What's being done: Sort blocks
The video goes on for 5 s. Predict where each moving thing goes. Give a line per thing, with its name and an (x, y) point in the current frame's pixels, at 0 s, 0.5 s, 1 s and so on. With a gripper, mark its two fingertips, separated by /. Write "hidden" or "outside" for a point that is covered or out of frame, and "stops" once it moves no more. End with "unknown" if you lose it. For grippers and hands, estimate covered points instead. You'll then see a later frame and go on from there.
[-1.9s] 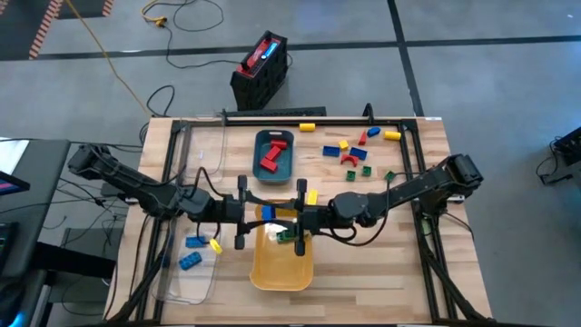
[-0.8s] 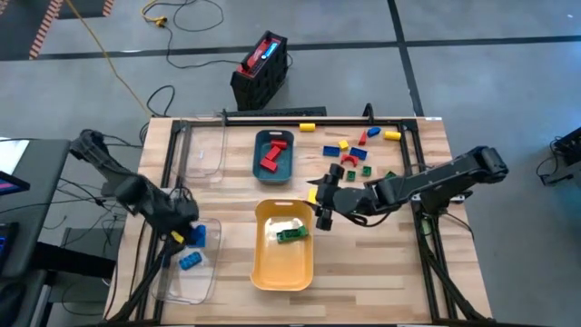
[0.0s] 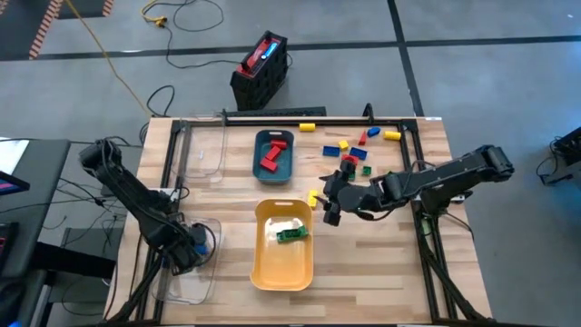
red arch block: (350, 160) (350, 160) (350, 160) (350, 160) (350, 161) (347, 160) (326, 165) (300, 171) (283, 166) (271, 164) (276, 172)
robot's left gripper: (181, 240)/(183, 255) (205, 217)/(206, 232) (208, 210)/(210, 224) (209, 208)/(211, 223) (209, 209)/(212, 223) (209, 209)/(211, 223) (210, 207)/(213, 222) (221, 206)/(224, 220) stops
robot's right gripper: (314, 194)/(320, 177) (330, 155)/(336, 142) (345, 164)/(348, 152) (345, 163)/(346, 152) (347, 166)/(348, 156) (345, 160)/(346, 160) (323, 150)/(323, 150) (300, 168)/(300, 168) (281, 145)/(281, 145) (271, 152)/(271, 152) (273, 164)/(274, 161)

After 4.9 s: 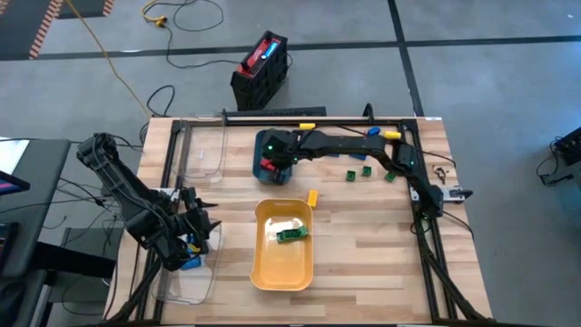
yellow cube block: hidden hidden (343, 144) hidden (343, 144) hidden hidden (302, 167) (268, 191) (262, 195) (262, 193)
robot's left gripper: (218, 206)/(221, 221) (218, 207)/(221, 222) (216, 206)/(219, 220) (218, 204)/(221, 218) (221, 209)/(224, 224) (220, 214)/(222, 229) (220, 213)/(222, 228) (235, 197)/(238, 210) (243, 189)/(246, 197) (252, 183)/(256, 193) (260, 185)/(263, 194)
robot's right gripper: (273, 163)/(274, 161) (281, 161)/(283, 152) (315, 138)/(318, 129) (337, 148)/(338, 136) (342, 154)/(341, 139) (345, 153)/(344, 141) (346, 148)/(345, 143) (298, 175)/(298, 167) (265, 195)/(264, 187) (261, 202)/(260, 194) (261, 200)/(260, 192)

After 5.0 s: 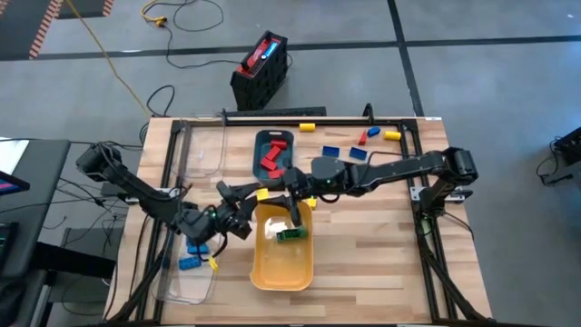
yellow cube block: (262, 193) (262, 192) (261, 190) (221, 162) (197, 152) (196, 156) hidden hidden (199, 163) hidden (199, 163)
robot's left gripper: (260, 185)/(263, 194) (265, 190)/(267, 196) (264, 191)/(265, 196) (219, 156)/(224, 163) (196, 147)/(202, 153) (197, 153)/(202, 159) (201, 152)/(206, 157) (196, 157)/(202, 164) (200, 141)/(207, 150) (217, 147)/(223, 157) (233, 169)/(236, 181)
robot's right gripper: (261, 200)/(260, 192) (261, 197)/(260, 188) (267, 197)/(266, 183) (299, 194)/(302, 180) (295, 207)/(297, 193) (284, 211)/(286, 195) (281, 205)/(282, 190) (283, 210)/(283, 194) (283, 209)/(283, 194) (309, 186)/(312, 175) (322, 187)/(324, 175)

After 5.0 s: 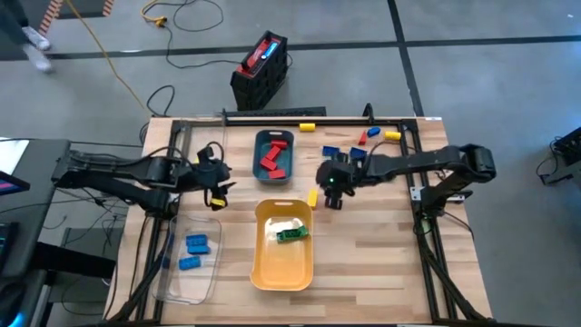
yellow rectangular block: (312, 198) (312, 198) (312, 198) hidden hidden hidden (313, 202) (317, 204) (322, 207) (324, 208) hidden
robot's left gripper: (233, 169)/(236, 181) (232, 172)/(236, 183) (232, 173)/(236, 185) (233, 173)/(237, 185) (233, 176)/(236, 188) (233, 176)/(236, 188) (231, 177)/(234, 188) (231, 177)/(234, 189) (231, 177)/(234, 189) (231, 178)/(234, 190) (231, 182)/(234, 194)
robot's right gripper: (322, 187)/(324, 175) (314, 196)/(315, 183) (316, 201)/(311, 188) (315, 202)/(309, 191) (319, 199)/(312, 191) (315, 197)/(308, 190) (317, 199)/(311, 191) (320, 203)/(315, 195) (332, 209)/(329, 202) (334, 211)/(327, 197) (337, 211)/(328, 198)

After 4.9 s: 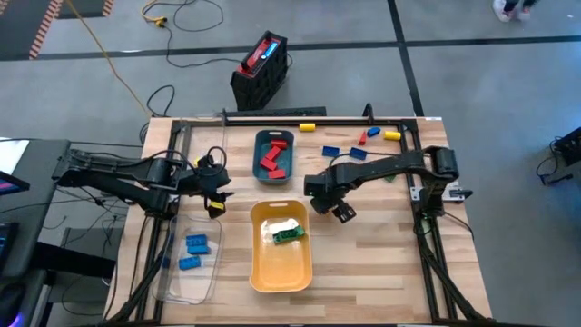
yellow rectangular block: hidden hidden hidden (287, 183) (280, 186) (272, 189) (262, 186) (251, 182) (229, 169) (211, 161) hidden
robot's left gripper: (231, 181)/(234, 192) (231, 182)/(234, 194) (249, 175)/(248, 188) (270, 183)/(270, 197) (271, 183)/(272, 202) (271, 178)/(273, 197) (273, 188)/(273, 197) (257, 181)/(258, 190) (217, 157)/(221, 164) (201, 150)/(207, 156) (204, 158)/(209, 164)
robot's right gripper: (334, 211)/(325, 198) (336, 204)/(333, 198) (312, 183)/(311, 177) (293, 189)/(293, 182) (281, 192)/(281, 185) (276, 192)/(276, 185) (276, 200)/(275, 184) (291, 197)/(290, 174) (314, 194)/(316, 174) (313, 198)/(315, 178) (312, 201)/(314, 181)

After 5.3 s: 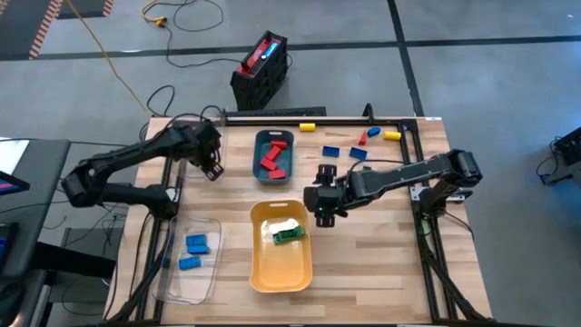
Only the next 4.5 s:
small green block: hidden hidden hidden hidden (350, 175) hidden hidden hidden hidden (296, 212)
robot's left gripper: (207, 159)/(212, 164) (206, 160)/(212, 167) (214, 146)/(220, 155) (230, 152)/(234, 163) (240, 166)/(242, 178) (240, 177)/(242, 189) stops
robot's right gripper: (313, 205)/(314, 184) (313, 205)/(314, 185) (325, 174)/(331, 153) (346, 173)/(352, 155) (349, 176)/(352, 159) (349, 183)/(351, 167) (349, 181)/(350, 170) (349, 180)/(350, 174) (326, 181)/(327, 174) (293, 221)/(292, 214)

